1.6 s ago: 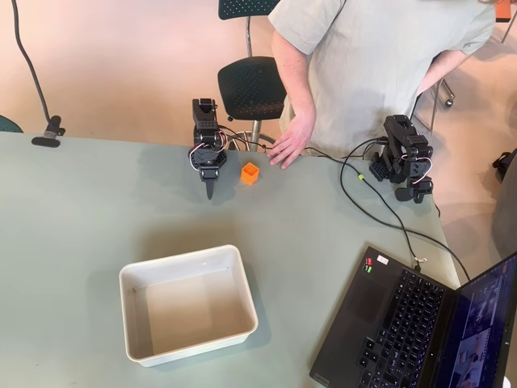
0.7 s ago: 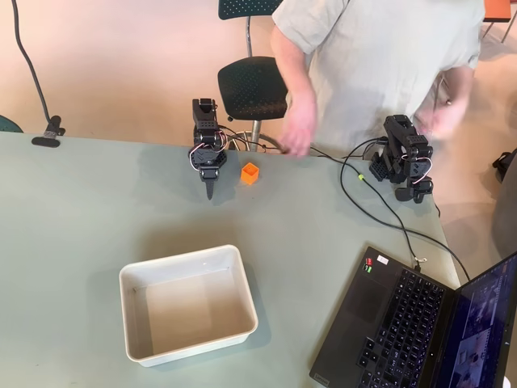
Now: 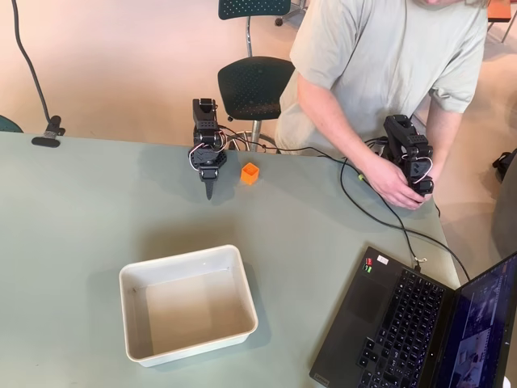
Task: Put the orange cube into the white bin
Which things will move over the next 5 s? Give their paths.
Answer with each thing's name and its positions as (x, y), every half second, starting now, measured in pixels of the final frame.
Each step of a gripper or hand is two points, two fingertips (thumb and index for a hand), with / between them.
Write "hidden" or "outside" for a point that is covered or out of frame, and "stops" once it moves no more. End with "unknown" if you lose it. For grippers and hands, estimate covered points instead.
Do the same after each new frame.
black robot gripper: (209, 200)/(209, 196) (221, 195)/(221, 191) (233, 190)/(232, 186) (247, 181)/(245, 178) (253, 168)/(250, 165) (252, 166)/(248, 162) (257, 172)/(246, 162) (259, 173)/(246, 162) (260, 174)/(245, 162) (261, 176)/(245, 163) (261, 178)/(245, 165)
hand on the left: (409, 187)/(424, 200) (429, 186)/(441, 196) (449, 185)/(458, 191) (462, 179)/(471, 182) (463, 168)/(472, 171) (461, 169)/(472, 172) (465, 171)/(474, 173) (464, 172)/(473, 175) (463, 174)/(471, 177) (462, 176)/(470, 180) (460, 179)/(467, 183)
hand on the right: (422, 187)/(418, 200) (426, 179)/(421, 190) (429, 172)/(423, 180) (432, 162)/(426, 171) (432, 148)/(429, 164) (431, 146)/(428, 163) (431, 146)/(431, 163) (432, 147)/(431, 164) (432, 148)/(431, 165) (432, 151)/(431, 167) (432, 155)/(430, 170)

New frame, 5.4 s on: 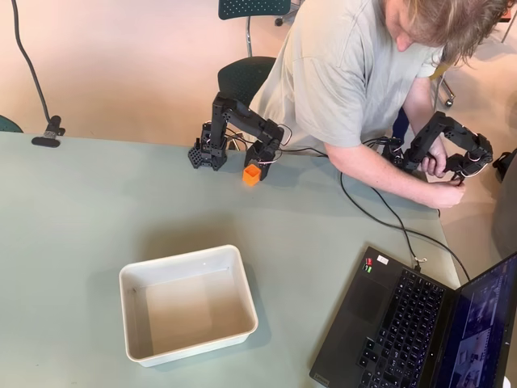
orange cube: (251, 175) (251, 175) (250, 174) (252, 175) (257, 183) (266, 188) (258, 192) (216, 207) (176, 226) (165, 239) (171, 246)
black robot gripper: (261, 180)/(246, 167) (259, 181)/(245, 167) (258, 179)/(246, 168) (259, 180)/(247, 169) (266, 188)/(254, 177) (276, 193)/(263, 182) (268, 196)/(258, 187) (222, 212)/(219, 202) (179, 232)/(180, 221) (167, 245)/(169, 234) (173, 252)/(175, 241)
hand on the left: (459, 182)/(465, 186) (460, 182)/(467, 185) (457, 181)/(464, 185) (458, 181)/(464, 186) (471, 188)/(478, 192) (494, 185)/(503, 188) (500, 188)/(512, 192) (475, 204)/(488, 213) (448, 223)/(460, 234) (441, 234)/(454, 245) (450, 238)/(462, 249)
hand on the right: (432, 158)/(429, 172) (432, 158)/(430, 173) (432, 159)/(431, 175) (433, 160)/(432, 175) (441, 162)/(439, 179) (459, 167)/(456, 179) (469, 175)/(465, 183) (452, 187)/(450, 197) (438, 191)/(435, 202) (435, 193)/(432, 206) (439, 197)/(436, 212)

